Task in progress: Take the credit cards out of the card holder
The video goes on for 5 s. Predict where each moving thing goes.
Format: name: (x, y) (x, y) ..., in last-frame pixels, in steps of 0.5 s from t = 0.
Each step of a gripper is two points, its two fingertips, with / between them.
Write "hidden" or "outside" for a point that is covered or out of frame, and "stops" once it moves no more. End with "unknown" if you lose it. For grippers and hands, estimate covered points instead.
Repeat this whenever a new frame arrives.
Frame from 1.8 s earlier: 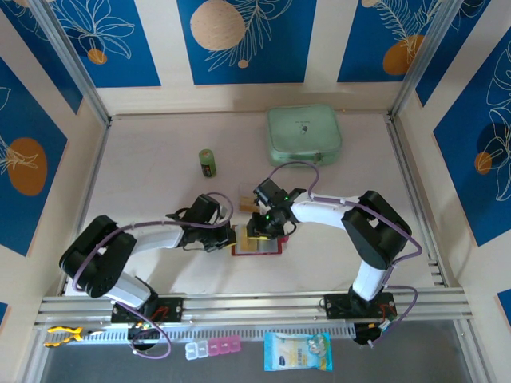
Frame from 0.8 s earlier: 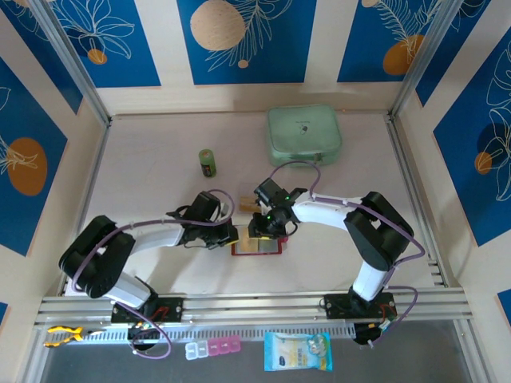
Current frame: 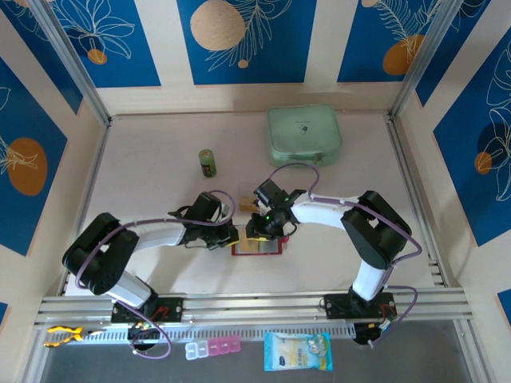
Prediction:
gold credit card: (250, 239) (251, 237) (252, 237) (252, 237) (252, 237) (252, 237) (254, 237) (257, 237) (261, 236) stops
robot's right gripper: (256, 228)/(263, 229) (259, 225)/(266, 226) (261, 223)/(269, 224) (264, 225)/(271, 226) (263, 227)/(269, 228) (261, 228)/(267, 230) (261, 228)/(264, 229) (267, 226)/(269, 227) (273, 223)/(274, 223) stops

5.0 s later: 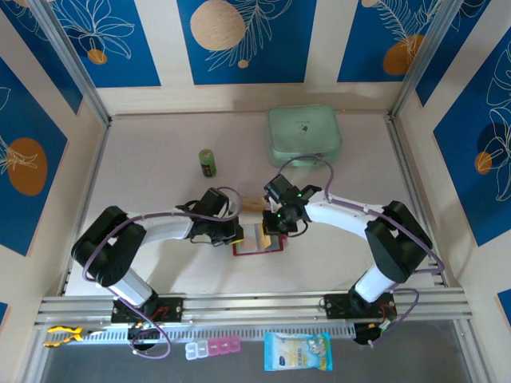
gold credit card: (264, 235) (265, 221) (260, 209) (255, 196) stops
robot's left gripper: (245, 237)/(245, 237) (244, 237)/(244, 237) (240, 229)/(240, 229) (223, 223)/(223, 223) (220, 223)/(220, 223) (223, 218)/(223, 218) (226, 219)/(226, 219) (237, 227)/(237, 227) (236, 240)/(236, 240) stops
robot's right gripper: (274, 223)/(274, 223) (274, 210)/(275, 210) (271, 192)/(272, 191) (265, 184)/(265, 184) (265, 189)/(265, 189) (267, 191)/(267, 188) (259, 186)/(260, 183) (255, 206)/(258, 204) (262, 216)/(265, 215) (263, 218)/(266, 218) (254, 223)/(262, 225)

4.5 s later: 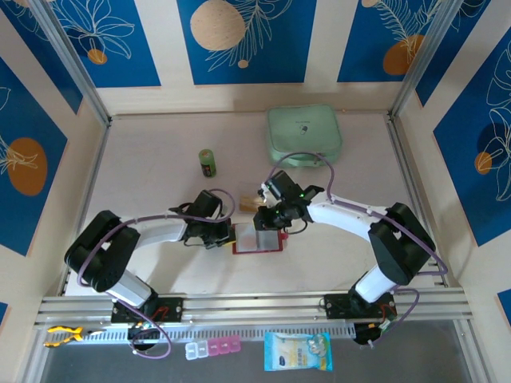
robot's left gripper: (236, 239)/(236, 239) (236, 239)/(236, 239) (236, 238)/(236, 238) (236, 238)/(236, 238) (235, 238)/(235, 238) (235, 235)/(235, 235) (240, 233)/(245, 231) (245, 235)/(250, 232) (248, 235)/(253, 233) (249, 234)/(253, 232) (259, 225)/(262, 223)
robot's right gripper: (263, 218)/(266, 217) (254, 223)/(262, 224) (253, 227)/(259, 228) (254, 227)/(261, 229) (258, 228)/(265, 229) (261, 228)/(266, 229) (263, 228)/(266, 229) (264, 229)/(266, 230) (264, 229)/(267, 230) (265, 227)/(268, 228) (276, 214)/(279, 215)

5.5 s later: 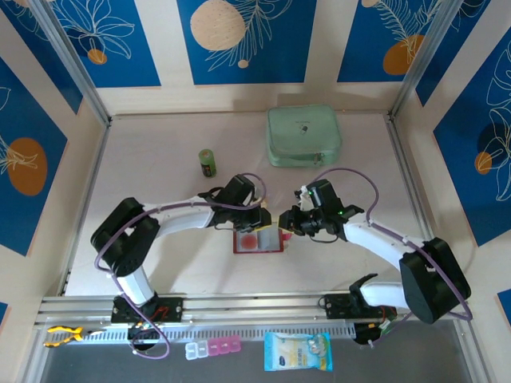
robot's left gripper: (268, 225)/(273, 223) (270, 226)/(276, 224) (262, 228)/(267, 226) (245, 232)/(250, 230) (242, 232)/(243, 232) (239, 235)/(239, 235) (239, 236)/(239, 236) (239, 236)/(239, 236) (238, 236)/(238, 236) (238, 236)/(238, 236) (243, 232)/(243, 232)
robot's right gripper: (285, 216)/(289, 218) (289, 217)/(292, 219) (281, 224)/(285, 225) (266, 224)/(270, 226) (266, 229)/(270, 230) (265, 229)/(269, 230) (259, 225)/(264, 226) (259, 227)/(262, 229) (257, 227)/(263, 228) stops

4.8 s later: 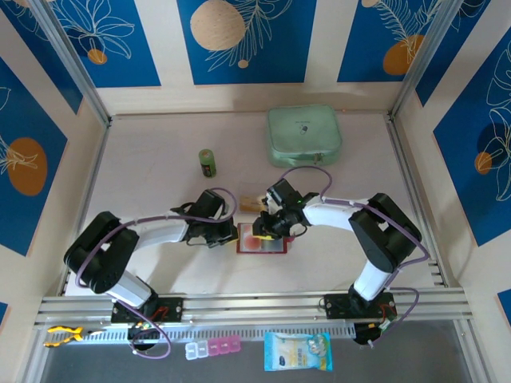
robot's left gripper: (238, 236)/(238, 236) (246, 233)/(246, 233) (245, 235)/(245, 235) (243, 235)/(243, 235) (243, 235)/(243, 235) (243, 235)/(243, 235) (242, 236)/(243, 236) (242, 234)/(243, 234) (248, 238)/(248, 238) stops

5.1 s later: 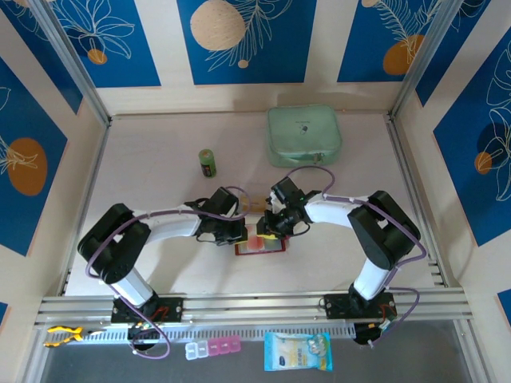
red and white credit card: (255, 238) (254, 239) (259, 239) (267, 237) (268, 230) (266, 209) (261, 185) (257, 182) (257, 189) stops
robot's left gripper: (248, 239)/(248, 239) (247, 239)/(247, 239) (246, 238)/(246, 238) (246, 237)/(246, 237) (247, 237)/(247, 237) (236, 227)/(237, 227) (226, 232)/(227, 232) (221, 232)/(222, 231) stops
robot's right gripper: (265, 227)/(270, 228) (265, 228)/(267, 229) (271, 226)/(272, 226) (279, 225)/(280, 226) (278, 215)/(278, 215) (278, 199)/(278, 199) (270, 174)/(270, 173) (268, 174)/(268, 174) (268, 182)/(268, 182) (265, 184)/(266, 181) (272, 166)/(273, 164)

